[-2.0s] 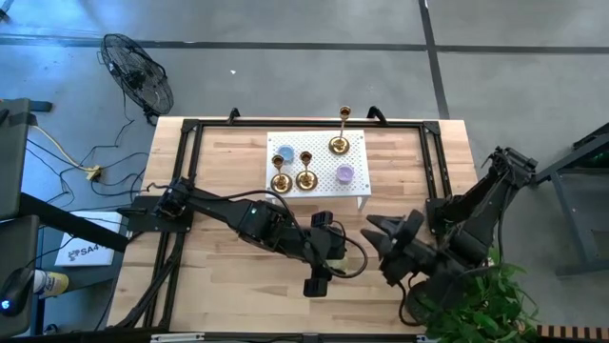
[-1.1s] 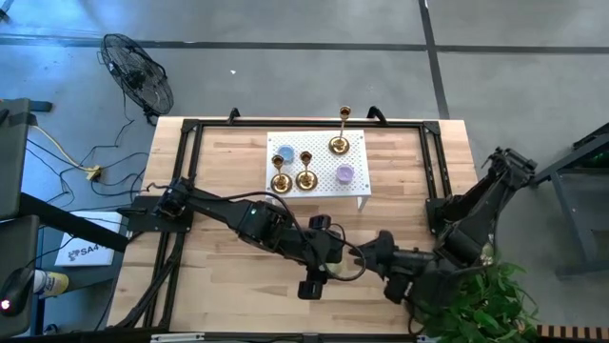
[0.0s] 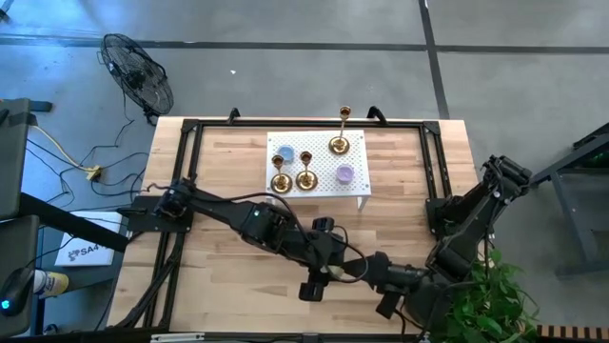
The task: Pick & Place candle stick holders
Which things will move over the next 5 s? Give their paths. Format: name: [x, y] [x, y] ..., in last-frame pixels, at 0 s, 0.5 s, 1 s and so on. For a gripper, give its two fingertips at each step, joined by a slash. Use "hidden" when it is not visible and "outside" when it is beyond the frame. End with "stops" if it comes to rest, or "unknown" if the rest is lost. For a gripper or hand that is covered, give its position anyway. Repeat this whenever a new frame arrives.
yellow candle: [335, 270] [337, 271] [337, 271] [337, 270] [337, 268] [336, 252] [351, 211] [392, 141] [423, 85] [401, 86] [377, 120]
robot's left gripper: [343, 259]/[340, 278] [345, 261]/[342, 280] [345, 261]/[342, 280] [345, 261]/[342, 280] [346, 254]/[344, 281] [349, 238]/[348, 269] [329, 223]/[335, 257] [321, 235]/[327, 270] stops
robot's right gripper: [345, 270]/[342, 265] [342, 270]/[338, 263] [341, 271]/[336, 264] [340, 269]/[336, 263] [340, 269]/[336, 263] [343, 243]/[343, 237] [353, 220]/[357, 209] [389, 154]/[399, 138] [418, 102]/[433, 86] [404, 83]/[417, 66] [375, 127]/[378, 113]

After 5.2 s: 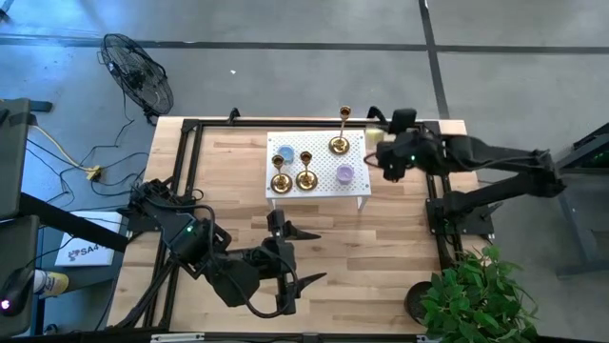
yellow candle: [375, 135] [368, 156] [362, 162] [360, 164] [358, 161] [360, 160] [359, 162] stops
robot's right gripper: [376, 141]/[378, 128] [370, 161]/[370, 150] [364, 166]/[363, 155] [362, 169]/[361, 158] [361, 163]/[360, 153] [362, 165]/[361, 154] [362, 168]/[361, 156] [361, 170]/[360, 158] stops

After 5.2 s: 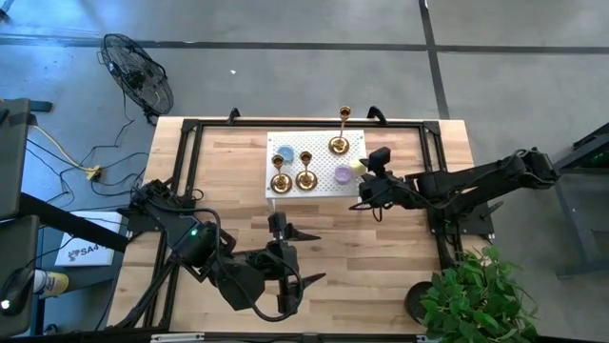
robot's left gripper: [322, 239]/[327, 273] [322, 239]/[327, 273] [322, 239]/[327, 273] [322, 239]/[327, 273] [322, 239]/[327, 273] [322, 239]/[327, 273] [322, 239]/[327, 273] [321, 239]/[327, 273] [321, 234]/[327, 268] [311, 210]/[326, 241] [306, 203]/[320, 233]
robot's right gripper: [360, 173]/[359, 162] [361, 178]/[359, 167] [363, 181]/[361, 169] [363, 183]/[361, 171] [363, 186]/[361, 174] [365, 185]/[362, 174] [366, 184]/[364, 173] [373, 179]/[372, 168] [398, 153]/[407, 142] [403, 151]/[415, 139] [393, 160]/[403, 146]

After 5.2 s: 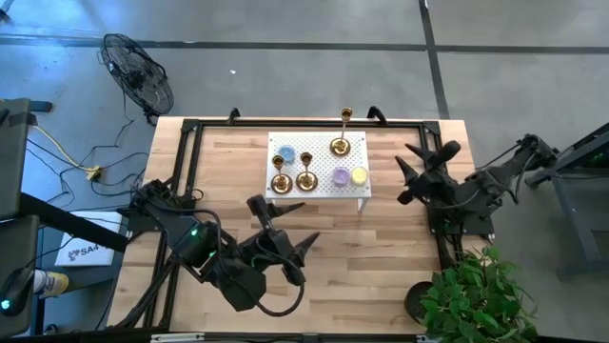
robot's left gripper: [306, 203]/[320, 231] [295, 188]/[296, 189] [214, 132]/[215, 132] [218, 150]/[218, 150] [230, 177]/[230, 177] [243, 209]/[243, 209] [242, 236]/[242, 236] [242, 236]/[242, 236] [242, 234]/[242, 234] [242, 224]/[242, 224] [245, 216]/[245, 216]
robot's right gripper: [395, 157]/[404, 146] [417, 143]/[418, 142] [465, 89]/[465, 89] [462, 99]/[462, 99] [443, 157]/[443, 157] [422, 180]/[422, 180] [404, 188]/[404, 188] [385, 197]/[385, 197] [384, 192]/[384, 192] [383, 186]/[383, 186] [383, 180]/[383, 180]

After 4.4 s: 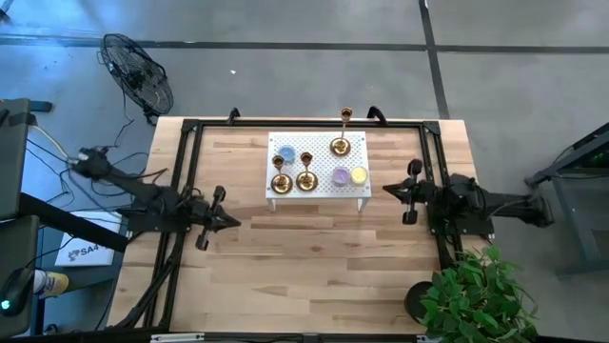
robot's left gripper: [241, 227]/[241, 227] [245, 217]/[245, 217] [248, 202]/[248, 202] [248, 204]/[248, 204] [247, 207]/[247, 207] [247, 204]/[247, 204] [247, 205]/[247, 205] [244, 201]/[244, 201] stops
robot's right gripper: [383, 188]/[383, 188] [383, 180]/[383, 180] [384, 175]/[384, 175] stops

